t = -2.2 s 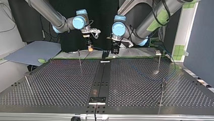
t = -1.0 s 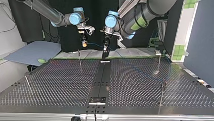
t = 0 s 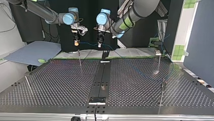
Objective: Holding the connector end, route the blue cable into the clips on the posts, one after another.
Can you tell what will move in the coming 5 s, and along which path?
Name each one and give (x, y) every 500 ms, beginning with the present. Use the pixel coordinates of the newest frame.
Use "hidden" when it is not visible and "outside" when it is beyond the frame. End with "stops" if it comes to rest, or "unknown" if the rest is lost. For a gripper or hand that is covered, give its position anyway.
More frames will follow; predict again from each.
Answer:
blue cable: (135, 69) (133, 68) (132, 68) (131, 67) (130, 66) (131, 66) (129, 65) (127, 65) (126, 66) stops
robot's left gripper: (99, 46) (97, 46) (92, 48) (91, 46) (90, 45) (90, 45) (87, 46) (85, 47) (83, 50) (84, 52) (86, 54)
robot's right gripper: (77, 43) (73, 42) (67, 43) (69, 44) (70, 44) (68, 44) (66, 45) (64, 46) (62, 47) (62, 48) (62, 49)

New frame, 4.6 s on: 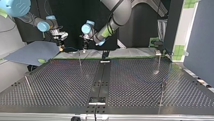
blue cable: (125, 67) (124, 67) (124, 67) (123, 68) (122, 69) (121, 70) (121, 71) (121, 70) (121, 69) (121, 67) (123, 66)
robot's left gripper: (84, 52) (86, 54) (84, 55) (87, 58) (89, 60) (90, 60) (91, 62) (89, 61) (88, 59) (83, 57) (85, 52)
robot's right gripper: (62, 48) (62, 50) (61, 51) (60, 54) (57, 56) (57, 56) stops

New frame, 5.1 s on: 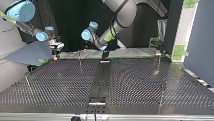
robot's left gripper: (86, 50) (83, 48) (83, 48) (82, 48) (83, 49) (82, 52) (83, 54) (86, 53) (89, 51) (92, 47) (95, 43)

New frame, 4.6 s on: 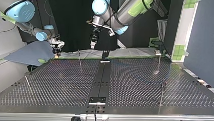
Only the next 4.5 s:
robot's left gripper: (92, 46) (95, 42) (104, 38) (111, 34) (115, 27) stops
robot's right gripper: (58, 55) (55, 57) (51, 58) (49, 63) (52, 63) stops

